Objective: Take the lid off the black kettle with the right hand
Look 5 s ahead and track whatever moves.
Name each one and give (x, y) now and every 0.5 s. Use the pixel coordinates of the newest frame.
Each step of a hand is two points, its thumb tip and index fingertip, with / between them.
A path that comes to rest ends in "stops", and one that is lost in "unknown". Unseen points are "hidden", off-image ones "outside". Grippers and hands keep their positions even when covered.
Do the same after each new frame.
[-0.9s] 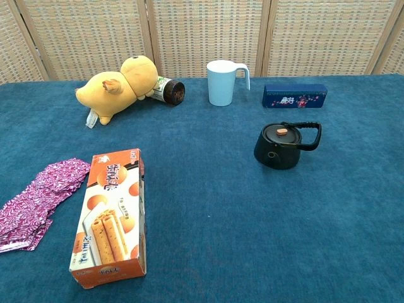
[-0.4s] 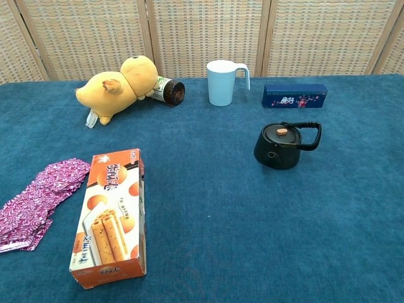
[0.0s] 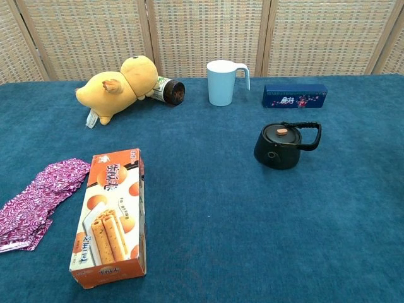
black kettle lid with orange knob: (281, 134) (281, 134) (281, 134) (281, 134) (281, 134) (281, 134) (281, 132) (279, 130) (290, 176) (299, 206) (302, 215)
silver and black robot hand: outside (317, 107)/(305, 97) (293, 127)/(286, 119) (280, 130)/(275, 123) (283, 133)/(277, 126) (284, 134)/(279, 128) (283, 131)/(279, 126) (283, 128)/(278, 122) (295, 173)/(287, 167) (310, 204)/(271, 171) (364, 175)/(311, 110)

